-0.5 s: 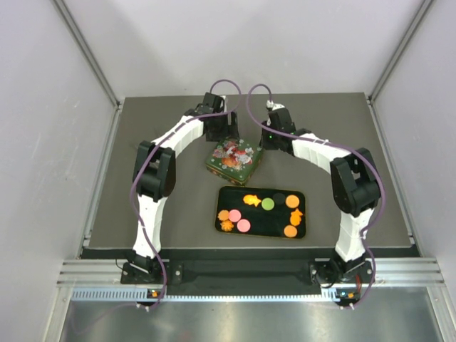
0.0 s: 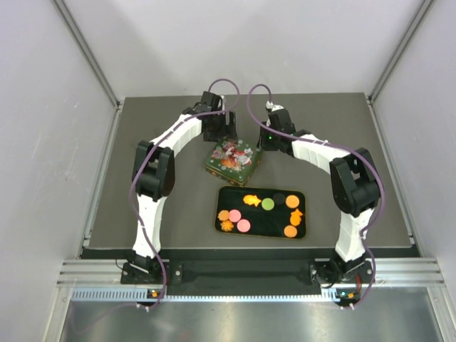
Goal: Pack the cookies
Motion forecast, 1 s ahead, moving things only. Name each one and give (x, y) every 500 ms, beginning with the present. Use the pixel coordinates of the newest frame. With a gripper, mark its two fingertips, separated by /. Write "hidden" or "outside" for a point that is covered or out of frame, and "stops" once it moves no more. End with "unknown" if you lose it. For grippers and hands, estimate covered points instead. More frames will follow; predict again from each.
robot's left gripper: (217, 141)/(236, 139) (195, 124)/(214, 120) (186, 145)/(207, 140)
robot's right gripper: (259, 146)/(263, 146) (261, 128)/(283, 130) (288, 131)/(312, 134)

